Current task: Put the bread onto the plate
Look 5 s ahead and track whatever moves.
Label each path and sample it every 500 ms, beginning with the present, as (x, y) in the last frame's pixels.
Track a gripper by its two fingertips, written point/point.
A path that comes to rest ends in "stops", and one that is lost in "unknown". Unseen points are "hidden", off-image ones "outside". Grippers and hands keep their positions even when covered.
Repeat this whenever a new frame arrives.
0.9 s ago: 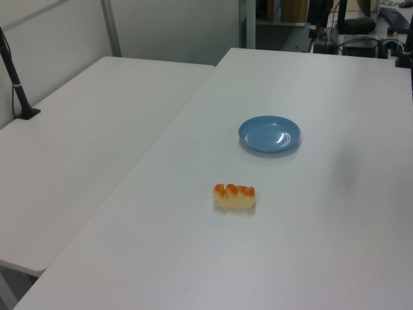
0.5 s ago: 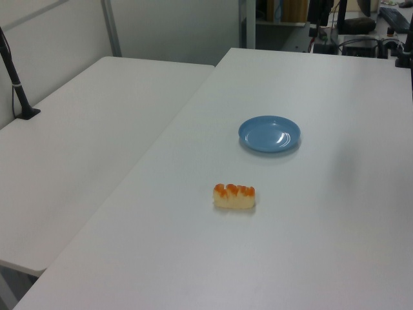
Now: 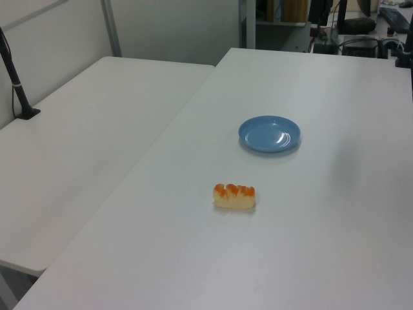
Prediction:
bread loaf: (234, 196) (234, 196) (234, 196) (234, 196) (234, 196) (234, 196) (234, 196) (234, 196) (234, 194) (232, 183) (239, 146)
gripper: (322, 27)/(314, 37) (322, 26)/(314, 36) (322, 26)/(314, 36) (323, 27)/(315, 37) (319, 34)/(313, 45) (298, 71)/(292, 82) (275, 134)/(267, 147) (261, 167)/(250, 184) (252, 178)/(241, 197) (247, 192)/(238, 206) (250, 141)/(244, 148)

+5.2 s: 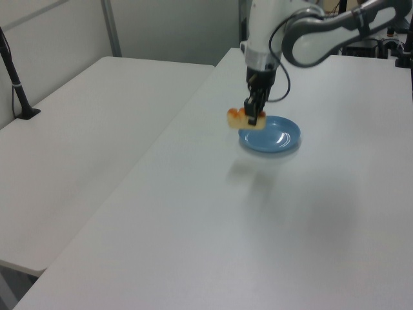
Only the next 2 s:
bread loaf: (247, 119) (264, 112) (266, 125) (265, 128) (265, 129)
gripper: (258, 116)/(253, 123) (279, 108)/(275, 115) (274, 127)/(270, 133) (281, 118)/(270, 133) (304, 72)/(290, 89)

